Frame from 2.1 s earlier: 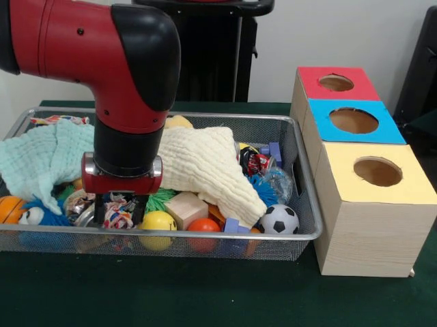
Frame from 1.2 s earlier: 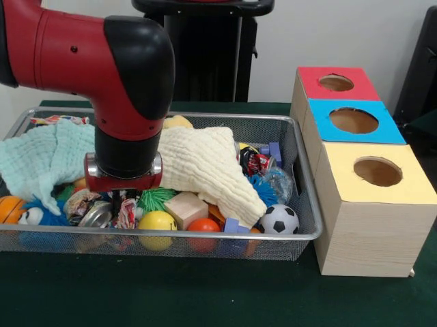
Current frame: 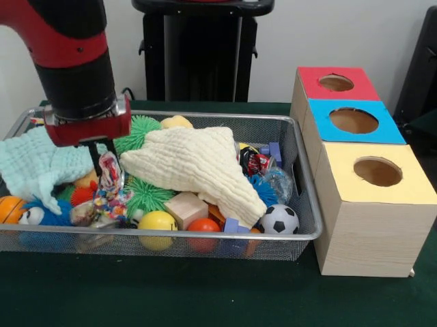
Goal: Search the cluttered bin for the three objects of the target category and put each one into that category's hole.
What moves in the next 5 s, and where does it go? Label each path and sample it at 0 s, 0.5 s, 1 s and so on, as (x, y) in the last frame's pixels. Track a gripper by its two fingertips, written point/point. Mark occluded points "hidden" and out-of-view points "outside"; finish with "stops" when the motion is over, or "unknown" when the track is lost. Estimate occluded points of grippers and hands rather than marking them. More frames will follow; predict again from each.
colorful crumpled wrapper: (111, 191) (164, 154) (251, 134) (326, 123) (380, 117) (410, 115) (404, 120) (397, 123) (389, 129) (383, 131) (386, 136)
crushed tan can: (94, 217) (114, 215) stops
gripper: (107, 189)/(107, 189) (126, 159)/(126, 159) (202, 131)/(202, 131) (288, 120)/(288, 120) (362, 109)/(362, 109) (401, 107)/(401, 107) (393, 118)/(393, 118) (375, 125)/(375, 125) (366, 136)/(366, 136) (362, 138)/(362, 138) (358, 138)/(358, 138)

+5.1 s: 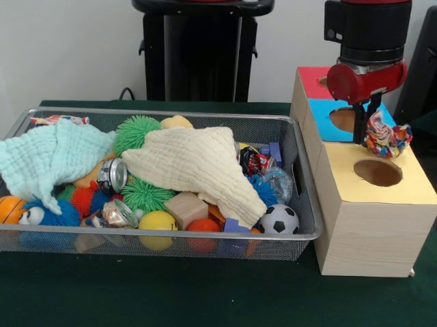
colorful crumpled wrapper: (386, 137) (391, 144) (385, 150) (380, 152) (380, 158) (381, 162) (379, 163) (378, 162) (377, 161) stops
gripper: (362, 141)/(362, 141) (371, 150)/(371, 150) (362, 149)/(362, 149) (360, 148)/(360, 148) (361, 159)/(361, 159) (361, 166)/(361, 166) (371, 165)/(353, 171) (369, 165)/(351, 172) (368, 157)/(349, 163) (373, 145)/(353, 151) (374, 143)/(354, 148)

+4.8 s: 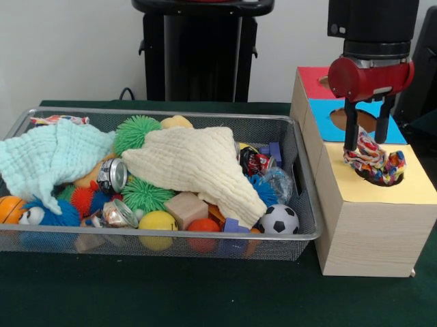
colorful crumpled wrapper: (375, 159) (375, 159) (375, 159) (375, 160) (375, 160) (375, 159) (375, 159) (375, 159) (375, 160) (374, 166) (374, 169)
gripper: (374, 143)/(354, 149) (370, 142)/(348, 148) (378, 141)/(355, 147) (388, 140)/(364, 147) (389, 140)/(364, 147) (380, 142)/(374, 144) (377, 143)/(377, 143) (377, 143)/(377, 143) (374, 146)/(374, 146) (366, 158)/(366, 158) (366, 166)/(366, 166)

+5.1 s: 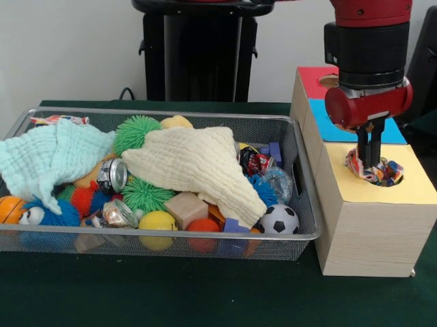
colorful crumpled wrapper: (374, 170) (371, 177) (372, 183) (373, 183) hidden hidden hidden hidden hidden hidden hidden
gripper: (367, 167)/(367, 167) (369, 179)/(369, 179) (370, 184)/(370, 184) (380, 168)/(380, 168) (372, 145)/(372, 145) (360, 131)/(360, 131) (313, 133)/(313, 133) (255, 153)/(255, 153) (224, 168)/(224, 168) (221, 169)/(208, 172) (224, 163)/(200, 168)

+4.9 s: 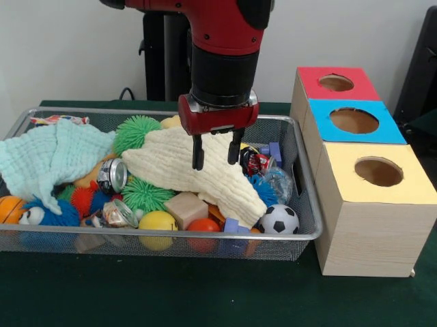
cream cloth: (199, 169) (199, 169) (199, 169) (199, 171) (199, 172) (198, 174) (198, 174) (198, 174) (198, 174) (197, 174) (187, 161)
gripper: (225, 165)/(201, 170) (220, 163)/(196, 168) (213, 168)/(189, 174) (215, 172)/(192, 178) (215, 174)/(192, 180) (214, 176)/(191, 181) (201, 181)/(201, 181) (201, 181)/(201, 181) (201, 181)/(201, 181) (200, 174)/(200, 174) (185, 148)/(185, 148)

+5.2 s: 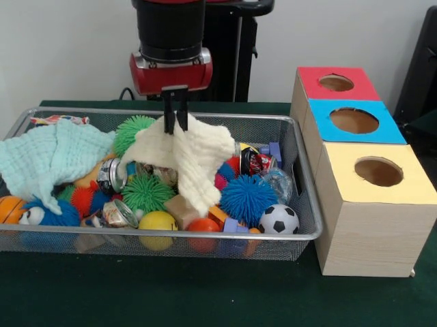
cream cloth: (182, 154) (161, 141) (99, 126) (86, 133) (89, 143) (93, 147) (96, 148) (96, 151) (92, 158) stops
gripper: (172, 132)/(172, 132) (138, 113)/(138, 113) (70, 93)/(70, 93) (55, 105)/(55, 105) (78, 124)/(78, 124) (91, 126)/(66, 129) (98, 128)/(71, 133) (111, 139)/(83, 144) (152, 152)/(125, 158) (199, 158)/(172, 166) (217, 160)/(192, 169)

